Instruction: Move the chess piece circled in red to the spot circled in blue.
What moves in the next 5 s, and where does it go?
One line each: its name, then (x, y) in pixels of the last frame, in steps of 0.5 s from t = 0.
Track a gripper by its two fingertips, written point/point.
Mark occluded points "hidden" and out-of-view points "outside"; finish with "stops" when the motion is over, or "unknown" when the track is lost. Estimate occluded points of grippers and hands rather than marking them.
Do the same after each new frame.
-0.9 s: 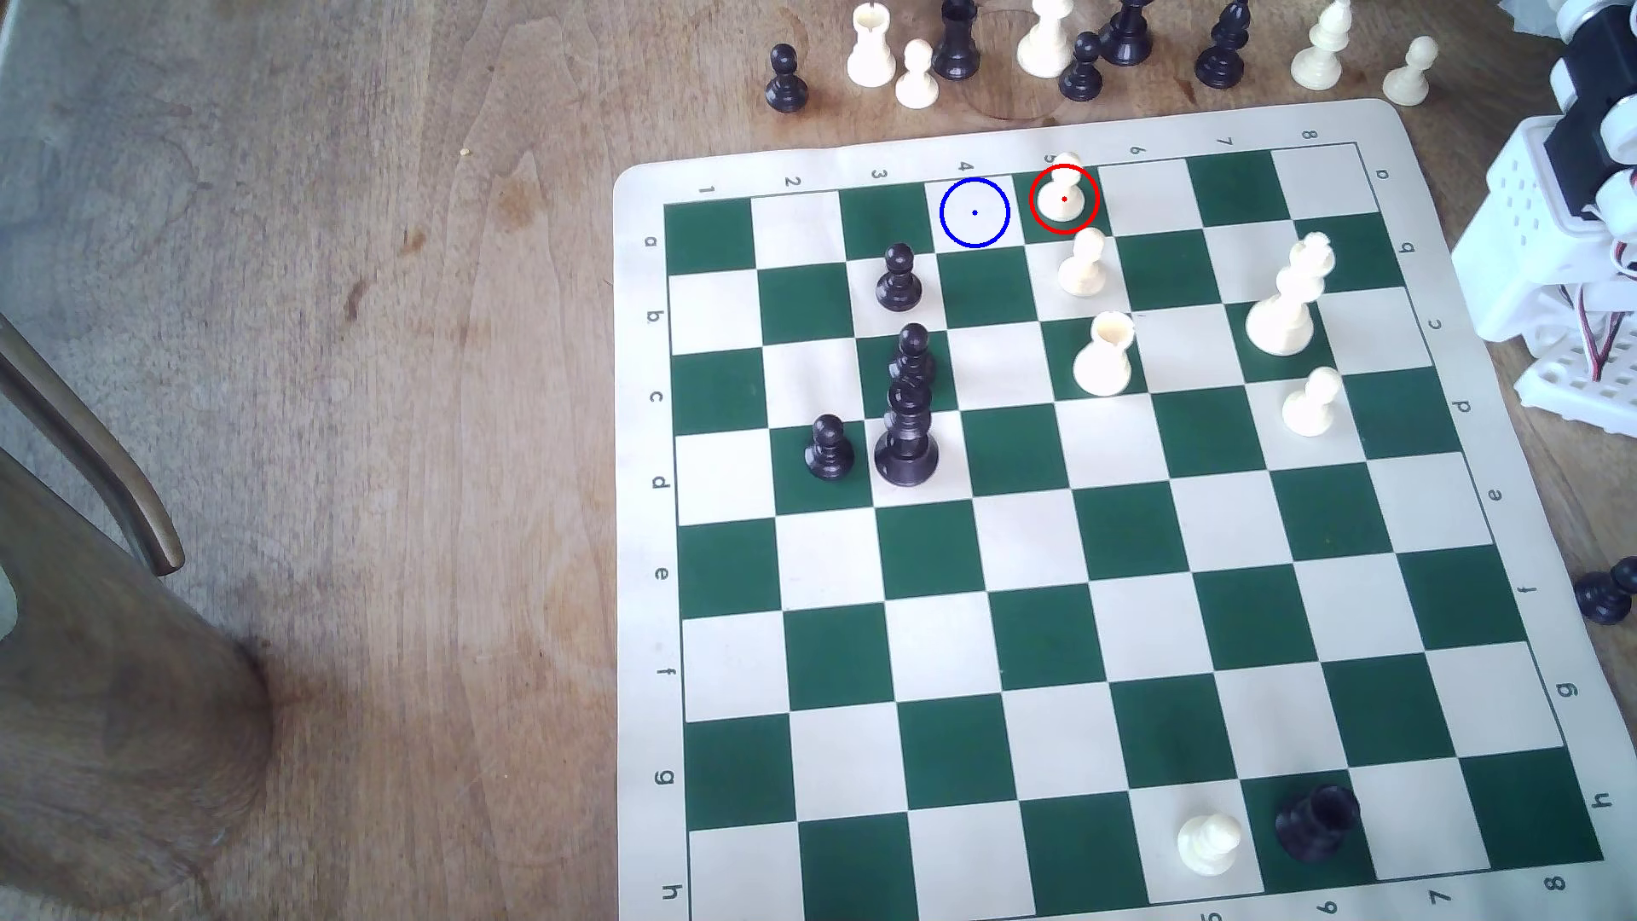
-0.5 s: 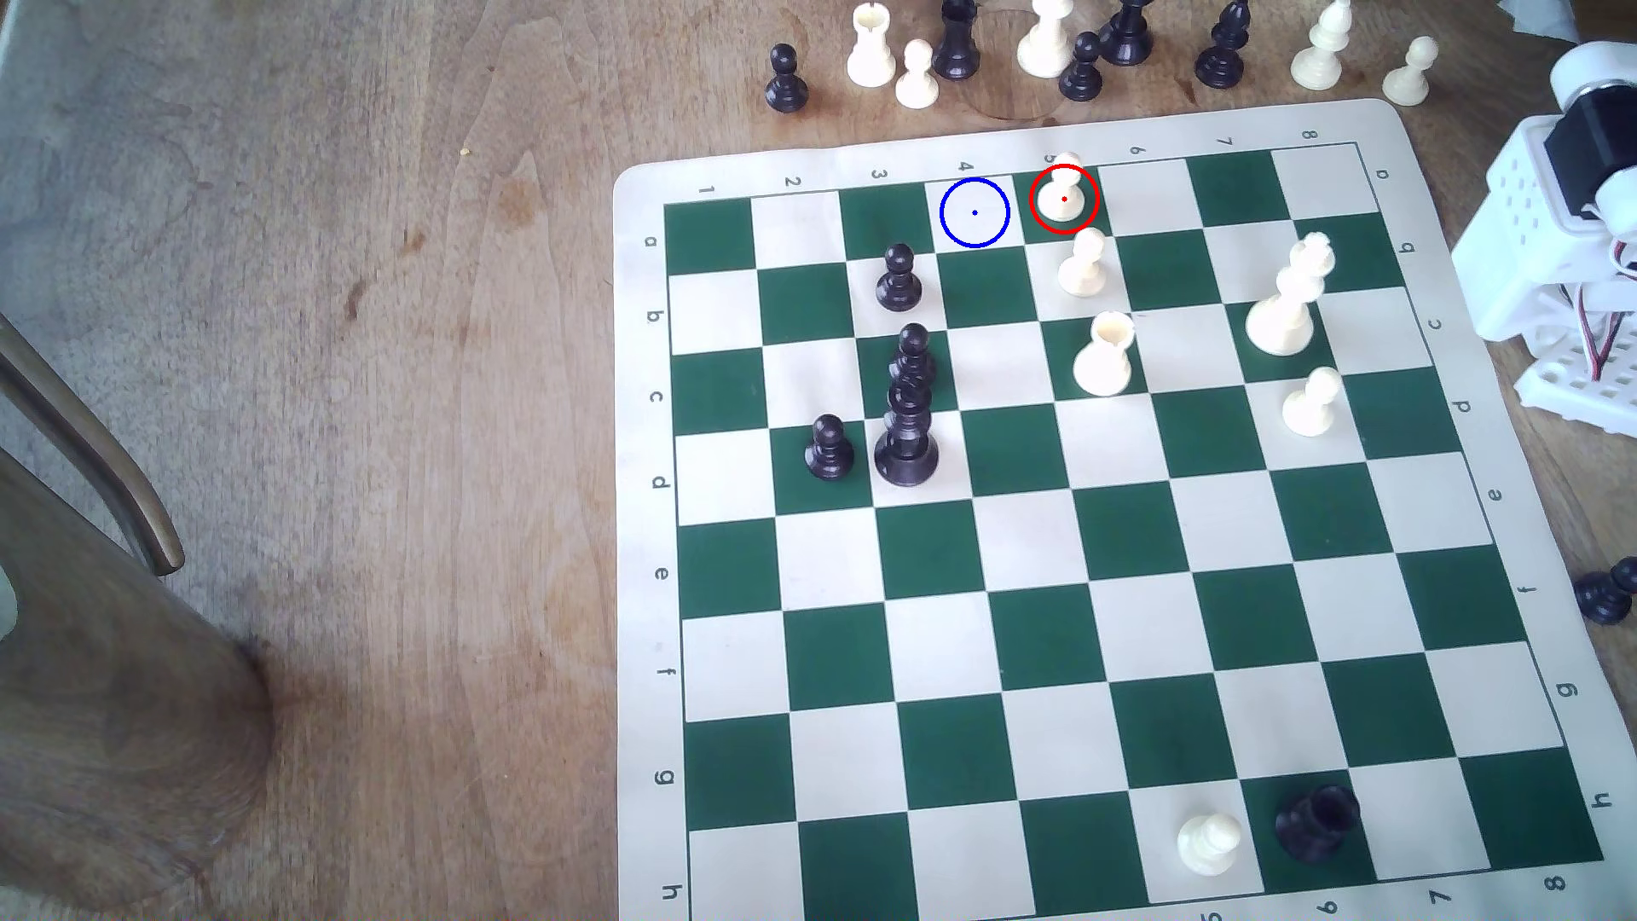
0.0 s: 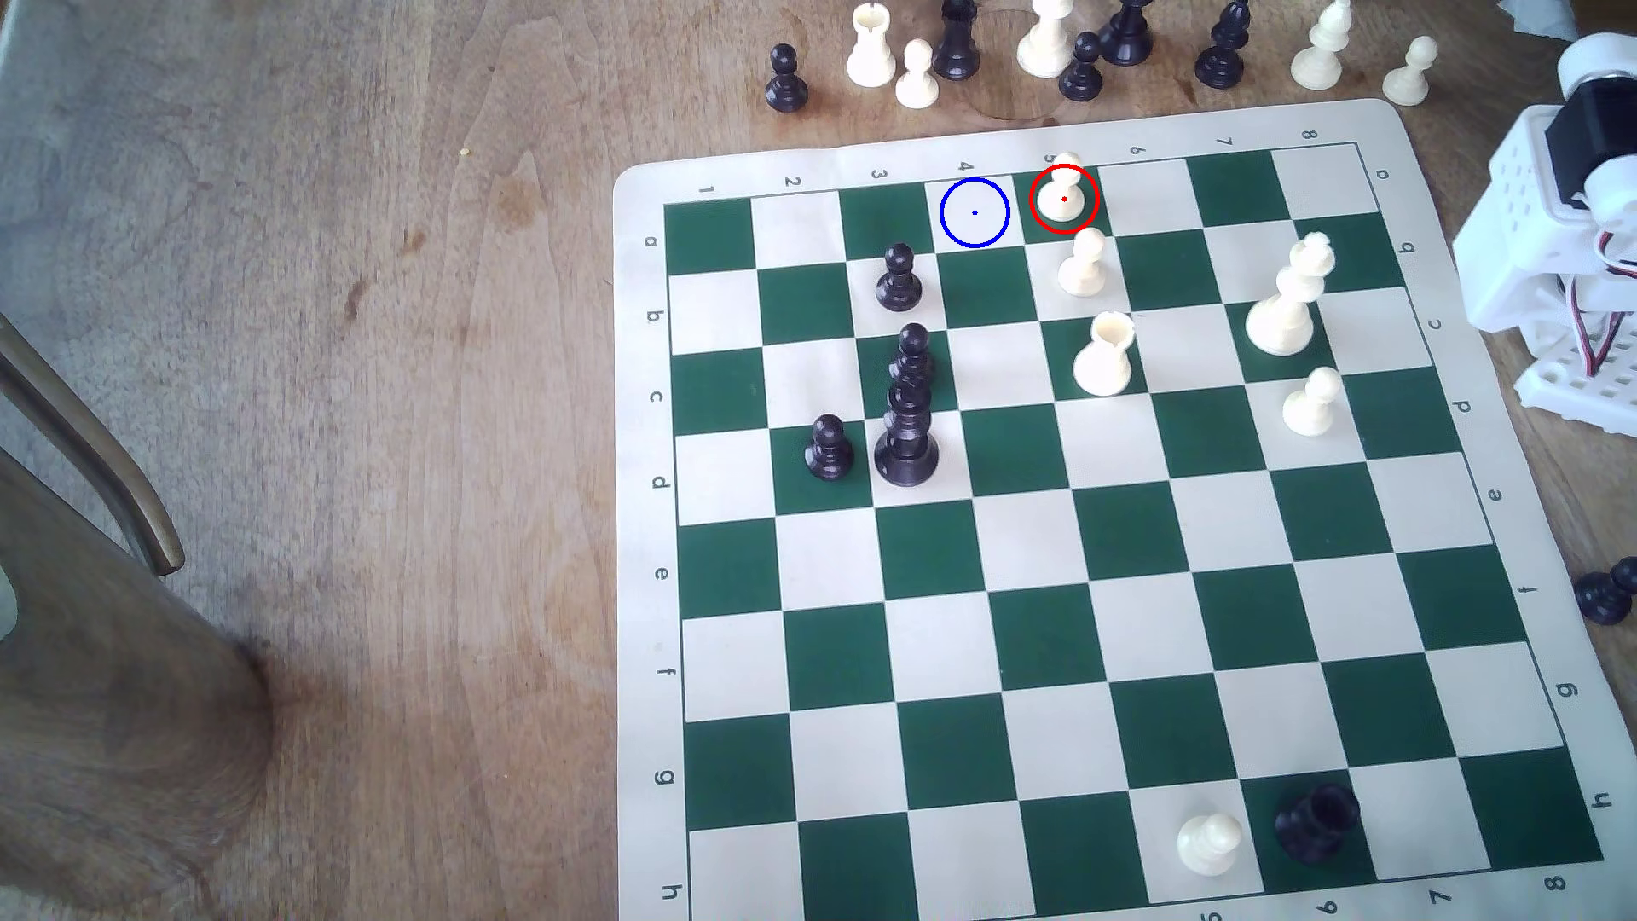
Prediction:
white pawn: (1061, 189) (1061, 189) (1061, 189) (1061, 189) (1061, 189) (1061, 189) (1061, 189) (1061, 189) (1072, 182) (1084, 107) (1019, 70)
gripper: outside outside outside (1082, 60)/(1101, 27) (1023, 147)/(1041, 116) (1026, 183)/(1043, 154) (1033, 207)/(1046, 182) (1039, 231)/(1049, 209) (1040, 231)/(1043, 224) (1063, 127)/(1066, 120) (963, 107)/(967, 100)

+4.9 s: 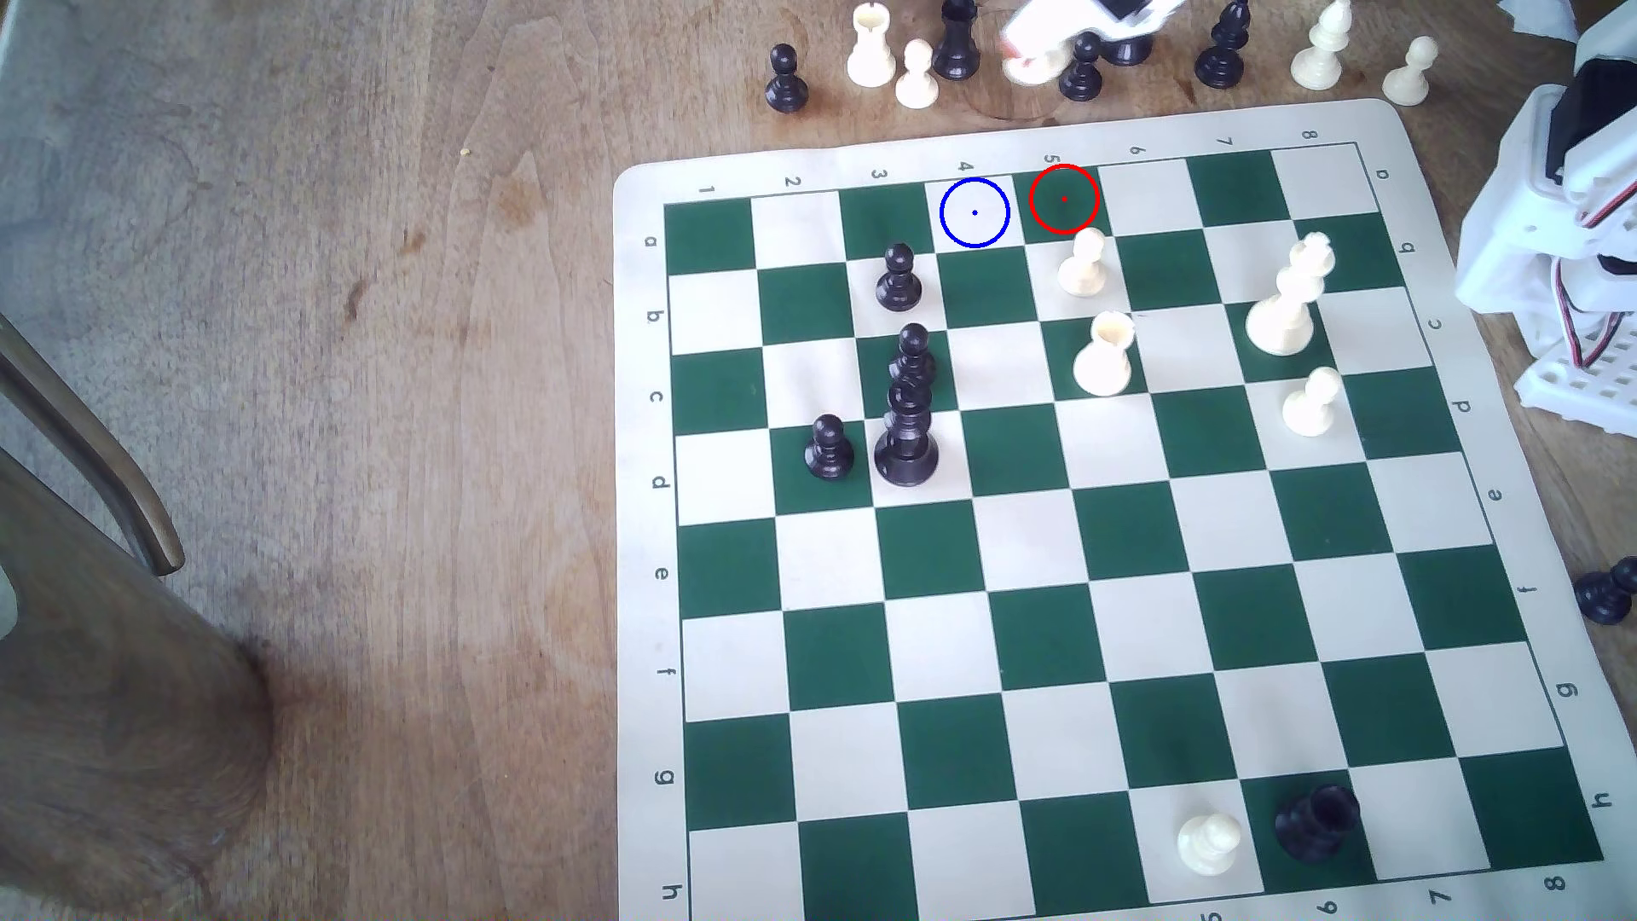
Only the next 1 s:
white pawn: (1033, 54) (962, 136) (969, 179)
gripper: (993, 72)/(996, 65) (924, 156)/(928, 150) (926, 215)/(929, 208)

